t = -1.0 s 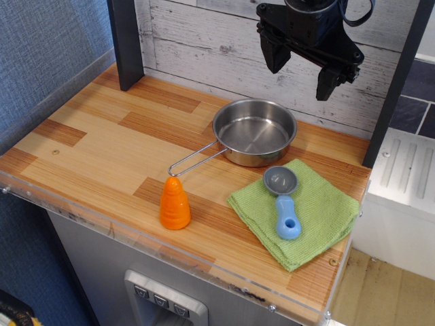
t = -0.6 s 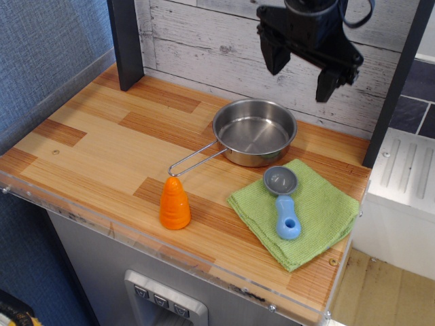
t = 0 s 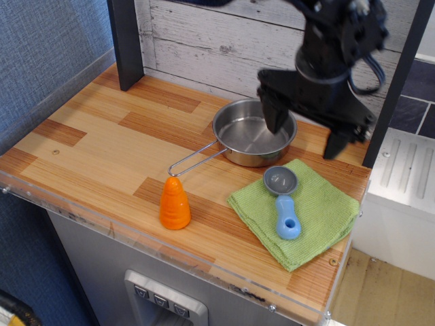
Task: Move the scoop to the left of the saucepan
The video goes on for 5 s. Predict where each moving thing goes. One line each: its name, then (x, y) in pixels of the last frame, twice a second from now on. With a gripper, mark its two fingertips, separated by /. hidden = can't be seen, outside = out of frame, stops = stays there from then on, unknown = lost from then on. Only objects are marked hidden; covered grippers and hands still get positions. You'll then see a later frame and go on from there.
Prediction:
grey scoop with blue handle: (283, 202) (283, 202) (283, 202) (284, 202) (286, 198) (268, 164) (235, 114) (203, 65) (179, 65) (169, 84) (171, 90)
black robot gripper: (274, 132)/(328, 159) (281, 173)/(338, 195) (267, 205)/(324, 223) (268, 220)/(310, 234) (273, 223)/(303, 233) (255, 189)/(284, 197) (222, 140)/(252, 144) (190, 91)/(220, 91) (175, 90)/(203, 83) (172, 107)/(195, 97) (179, 109)/(205, 97)

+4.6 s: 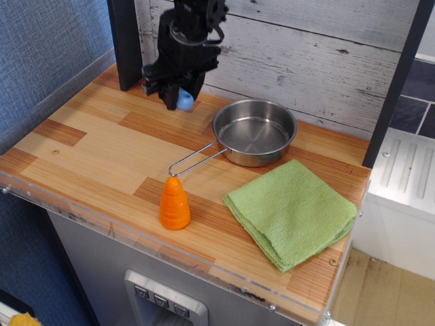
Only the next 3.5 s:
grey scoop with blue handle: (167, 88) (172, 91) (176, 94) (181, 98) stops
black robot gripper: (171, 110)/(194, 100) (181, 109)/(208, 97) (190, 107)/(223, 94) (200, 106)/(238, 91) (186, 88)/(228, 72) (165, 67)/(212, 50) (161, 64)/(209, 46) (161, 64)/(209, 46)

